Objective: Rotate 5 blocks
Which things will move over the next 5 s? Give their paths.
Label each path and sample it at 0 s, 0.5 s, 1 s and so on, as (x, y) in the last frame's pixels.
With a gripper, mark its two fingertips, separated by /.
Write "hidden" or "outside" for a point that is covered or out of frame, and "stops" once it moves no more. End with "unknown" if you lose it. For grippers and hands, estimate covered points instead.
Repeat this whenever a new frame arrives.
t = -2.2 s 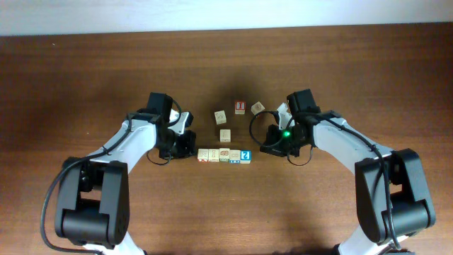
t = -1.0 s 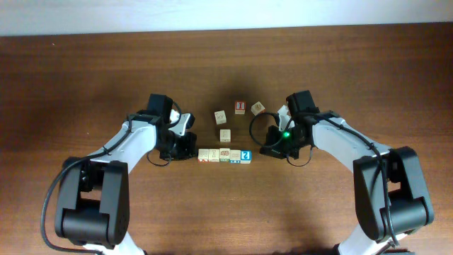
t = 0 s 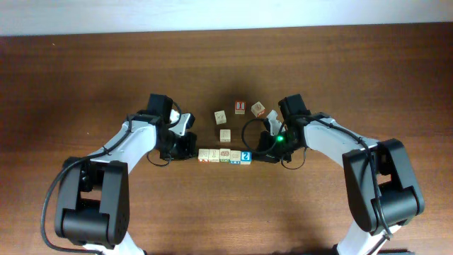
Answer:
red-sided wooden block: (204, 155) (204, 155) (204, 155) (198, 154) (193, 153) (190, 152) (188, 152) (193, 153) (198, 154) stops
pale letter I block: (214, 155) (214, 155) (214, 155) (208, 154) (202, 152) (199, 151) (195, 149) (198, 150) stops
green-sided picture block: (225, 155) (225, 155) (225, 155) (219, 154) (212, 151) (208, 149) (203, 147) (202, 147) stops
blue-sided wooden block: (236, 157) (236, 157) (236, 157) (229, 156) (222, 152) (218, 149) (212, 145) (207, 145) (203, 145) (200, 145) (198, 144)
blue number 2 block: (246, 157) (246, 157) (246, 157) (240, 156) (233, 151) (229, 148) (222, 142) (213, 142) (205, 141) (199, 140) (197, 139)
robot's left gripper: (197, 154)/(197, 154) (197, 154)/(197, 154) (197, 154)/(197, 154) (193, 154)/(193, 154) (188, 153)/(188, 153) (185, 153)/(185, 153) (183, 153)/(183, 153) (183, 154)/(183, 154) (195, 155)/(195, 155) (178, 150)/(178, 150) (170, 147)/(171, 146)
robot's right gripper: (253, 158)/(253, 158) (253, 158)/(253, 158) (252, 158)/(253, 158) (248, 156)/(248, 156) (239, 151)/(239, 151) (235, 147)/(235, 147) (226, 141)/(226, 141) (212, 140)/(212, 140) (203, 141)/(204, 141) (201, 138)/(201, 138) (199, 137)/(199, 137)

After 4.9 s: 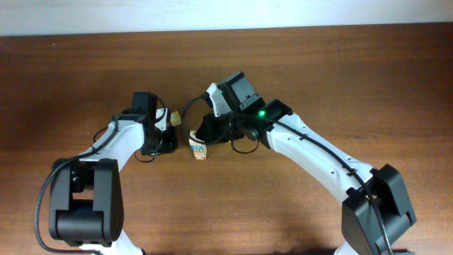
robot's left gripper: (170, 147)/(174, 146) (147, 145)/(176, 140) stops
robot's right gripper: (199, 136)/(199, 136) (200, 138)/(200, 138) (199, 137)/(200, 137) (195, 137)/(201, 136) (192, 139)/(198, 138) (191, 138)/(199, 137) (192, 137)/(200, 134) (191, 138)/(199, 135) (191, 138)/(199, 135) (191, 139)/(199, 136) (209, 123)/(227, 114)

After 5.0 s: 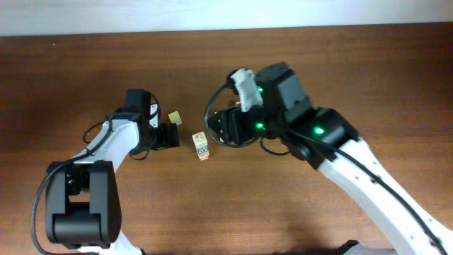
robot's left gripper: (146, 146)/(175, 140) (145, 146)/(175, 140) (145, 146)/(175, 140) (144, 146)/(174, 140) (144, 146)/(174, 140) (138, 143)/(169, 137) (119, 121)/(159, 127) (110, 160)/(151, 161) stops
robot's right gripper: (209, 123)/(227, 114) (260, 116)/(300, 104) (336, 87)/(386, 77) (322, 145)/(362, 139) (316, 155)/(354, 150) stops

